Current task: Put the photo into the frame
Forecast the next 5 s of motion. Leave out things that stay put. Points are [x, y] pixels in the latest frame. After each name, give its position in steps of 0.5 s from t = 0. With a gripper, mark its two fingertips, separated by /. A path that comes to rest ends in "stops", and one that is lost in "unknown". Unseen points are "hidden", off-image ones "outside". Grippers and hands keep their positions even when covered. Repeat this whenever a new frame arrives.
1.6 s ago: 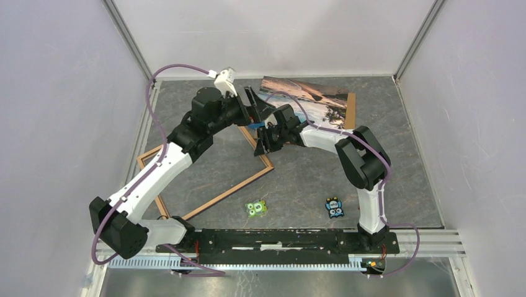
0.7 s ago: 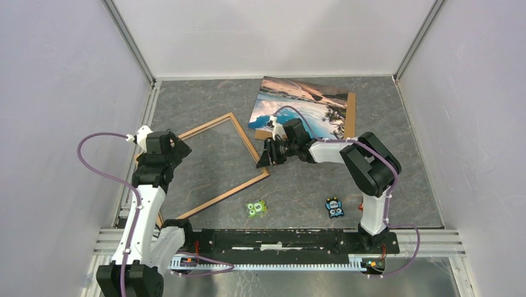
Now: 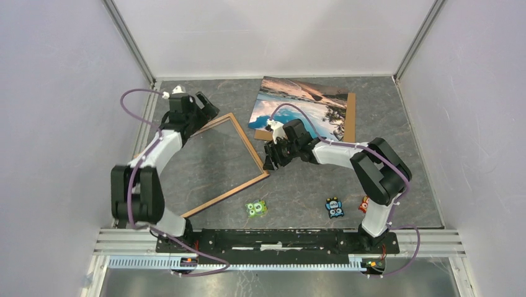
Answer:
robot's left gripper: [203, 122]/[218, 110] [214, 111]/[228, 100] [222, 116]/[235, 105] [223, 119]/[237, 108] [223, 121]/[238, 111] [222, 122]/[238, 112] [222, 124]/[238, 114] [223, 131]/[242, 124] [210, 138]/[231, 132] [211, 140]/[231, 135] [212, 142]/[232, 136]
robot's right gripper: [264, 168]/[272, 162] [267, 172]/[274, 166] [267, 171]/[274, 166] [267, 171]/[274, 166] [267, 171]/[274, 166] [269, 183]/[276, 176] [266, 182]/[270, 178] [264, 180]/[270, 175] [266, 185]/[275, 182] [259, 185]/[265, 186] [265, 167]/[274, 167]

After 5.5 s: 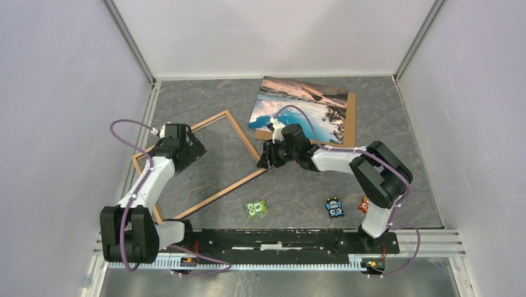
robot's left gripper: [185, 166]/[202, 152] [180, 176]/[196, 161] [168, 185]/[182, 167] [172, 191]/[185, 173] [177, 190]/[189, 172] [163, 189]/[174, 169] [160, 206]/[168, 185] [163, 206]/[169, 185] [164, 201]/[170, 180] [176, 186]/[185, 166] [168, 195]/[177, 174]

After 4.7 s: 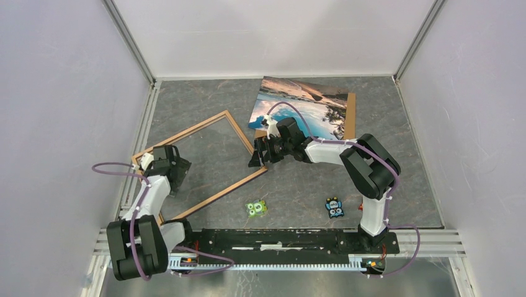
robot's left gripper: [176, 188]/[186, 168] [163, 203]/[171, 182] [163, 208]/[170, 187] [163, 207]/[172, 187] [165, 202]/[175, 183] [163, 200]/[172, 180] [159, 208]/[166, 186] [158, 208]/[165, 186] [160, 207]/[166, 185] [167, 194]/[173, 173] [168, 193]/[174, 172]
robot's right gripper: [249, 165]/[262, 160] [250, 165]/[263, 160] [251, 166]/[264, 161] [252, 166]/[263, 162] [253, 162]/[265, 157] [253, 163]/[265, 157] [254, 164]/[266, 158] [254, 164]/[266, 158] [252, 163]/[264, 158] [251, 162]/[263, 158] [263, 147]/[276, 144]

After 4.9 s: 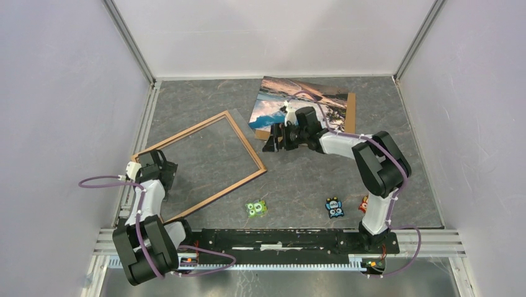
clear glass pane: [205, 161] [204, 160] [203, 157] [202, 153] [198, 152] [195, 153] [195, 157] stops
robot's left gripper: [168, 193]/[174, 172] [168, 192]/[174, 172] [170, 190]/[177, 170] [164, 140]/[181, 123] [206, 78]/[220, 76] [229, 89]/[240, 93] [244, 105]/[255, 108] [246, 112]/[259, 115] stops
robot's right gripper: [263, 150]/[276, 147] [253, 153]/[261, 152] [246, 144]/[248, 144] [249, 138]/[249, 138] [218, 126]/[218, 126] [207, 132]/[207, 132] [225, 141]/[225, 141] [228, 143]/[228, 143] [227, 144]/[227, 144] [228, 146]/[228, 146] [228, 149]/[228, 149]

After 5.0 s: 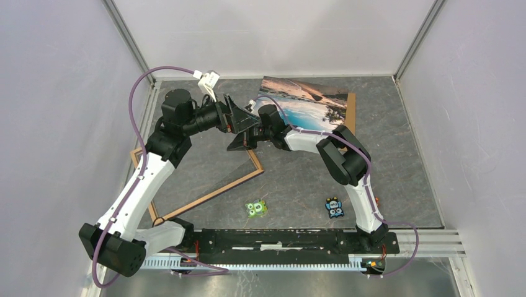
robot's left gripper: [247, 115]/[260, 118] [248, 116]/[260, 119] [248, 116]/[260, 119] [248, 116]/[260, 119] [248, 116]/[261, 119] [249, 117]/[261, 120] [247, 117]/[259, 119] [240, 119]/[256, 117] [252, 123]/[268, 117] [254, 117]/[270, 111] [251, 121]/[268, 115]
robot's right gripper: [228, 149]/[228, 149] [229, 152]/[229, 152] [229, 152]/[229, 152] [227, 154]/[229, 155] [226, 153]/[230, 154] [225, 153]/[232, 153] [251, 152]/[266, 146] [287, 150]/[303, 146] [320, 131]/[336, 131] stops

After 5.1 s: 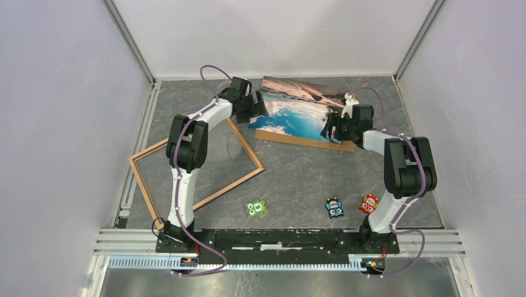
beach photo: [301, 110] [301, 110] [301, 109] [301, 109] [290, 109] [199, 81] [162, 120] [184, 147] [208, 148] stops
robot's left gripper: [250, 120]/[267, 115] [247, 120]/[264, 113] [257, 120]/[268, 111] [260, 114]/[264, 110] [253, 110]/[253, 110] [171, 94]/[171, 94] [148, 119]/[148, 119] [238, 140]/[238, 140] [249, 145]/[250, 145] [253, 129]/[277, 134] [269, 131]/[290, 138]
robot's right gripper: [322, 133]/[337, 134] [322, 133]/[336, 133] [321, 132]/[335, 133] [321, 132]/[335, 133] [327, 133]/[343, 133] [328, 132]/[344, 132] [323, 135]/[338, 135] [322, 137]/[337, 138] [318, 138]/[333, 139] [301, 141]/[313, 141] [273, 160]/[279, 161]

